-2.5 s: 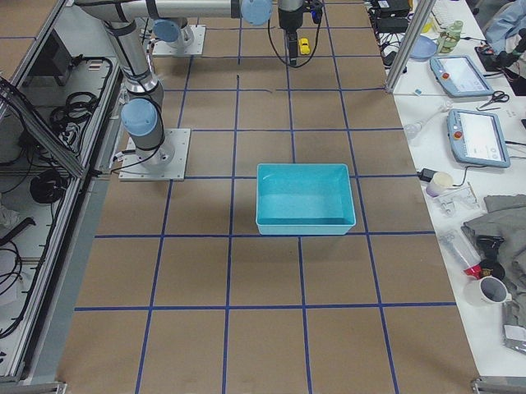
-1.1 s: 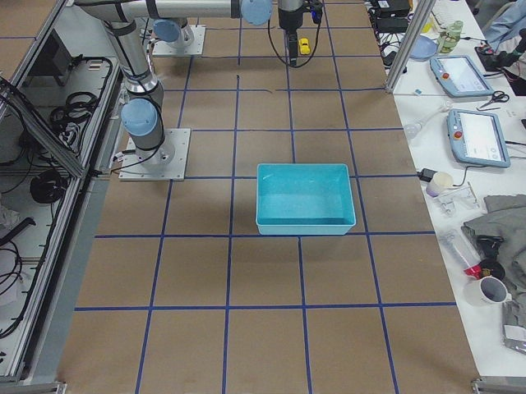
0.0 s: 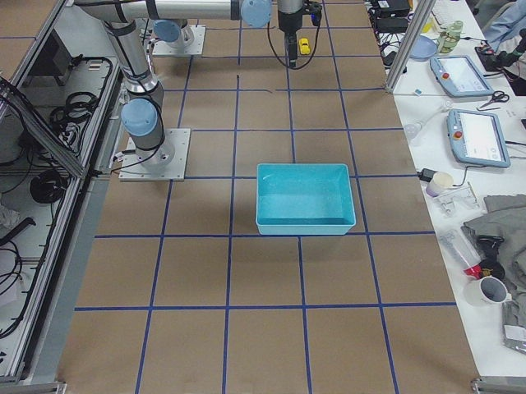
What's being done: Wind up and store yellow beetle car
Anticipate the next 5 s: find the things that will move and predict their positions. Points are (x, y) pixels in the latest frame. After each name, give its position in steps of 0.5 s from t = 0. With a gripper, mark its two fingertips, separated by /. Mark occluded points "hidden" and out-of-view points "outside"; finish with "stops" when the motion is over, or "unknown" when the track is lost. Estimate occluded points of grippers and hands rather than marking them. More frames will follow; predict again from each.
robot's left gripper: outside/(285, 2) outside/(285, 2) outside/(287, 0) outside (280, 1)/(297, 6) (288, 14)/(306, 15) (296, 28)/(313, 29) (297, 37)/(314, 38) (295, 41)/(312, 42) (295, 44)/(310, 46) (298, 45)/(307, 46)

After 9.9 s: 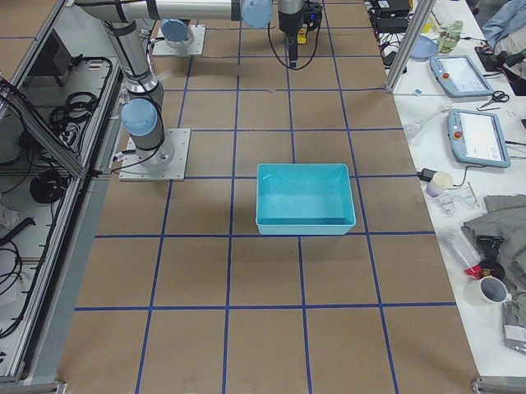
yellow beetle toy car: (302, 36) (302, 36) (302, 43) (302, 58) (302, 81) (302, 104) stops
robot's left gripper: (295, 37)/(303, 39) (295, 37)/(303, 38) (296, 28)/(312, 30) (297, 8)/(314, 12) outside outside/(295, 1) outside/(288, 2) outside/(286, 3) outside/(282, 4) outside/(277, 2) outside/(268, 1)
robot's right gripper: (291, 52)/(293, 67) (291, 52)/(293, 67) (291, 52)/(293, 67) (291, 52)/(293, 67) (291, 52)/(293, 67) (291, 52)/(293, 67) (291, 52)/(293, 67) (292, 56)/(295, 71) (299, 68)/(307, 82) (299, 77)/(315, 88) (301, 87)/(320, 92)

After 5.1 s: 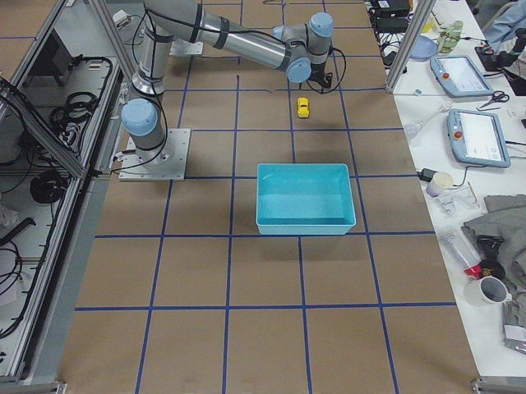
yellow beetle toy car: (302, 108) (302, 108) (303, 107) (308, 104) (309, 136) (309, 168) (305, 191) (297, 203) (293, 208) stops
robot's right gripper: (301, 89)/(321, 93) (295, 98)/(315, 98) (293, 105)/(309, 105) (302, 103)/(311, 102) (316, 114)/(327, 114) (313, 156)/(326, 156) (296, 194)/(308, 194) (289, 204)/(301, 205) (289, 196)/(314, 196) (291, 160)/(320, 163) (290, 109)/(318, 115)

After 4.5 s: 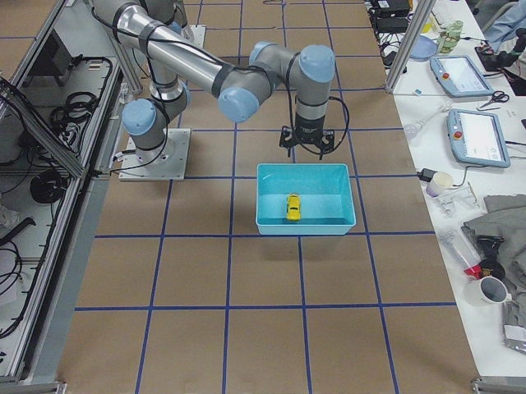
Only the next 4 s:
robot's right gripper: (291, 157)/(320, 159) (290, 106)/(319, 112) (293, 71)/(317, 80) (294, 50)/(311, 62) (296, 46)/(305, 61) (295, 44)/(301, 59) stops

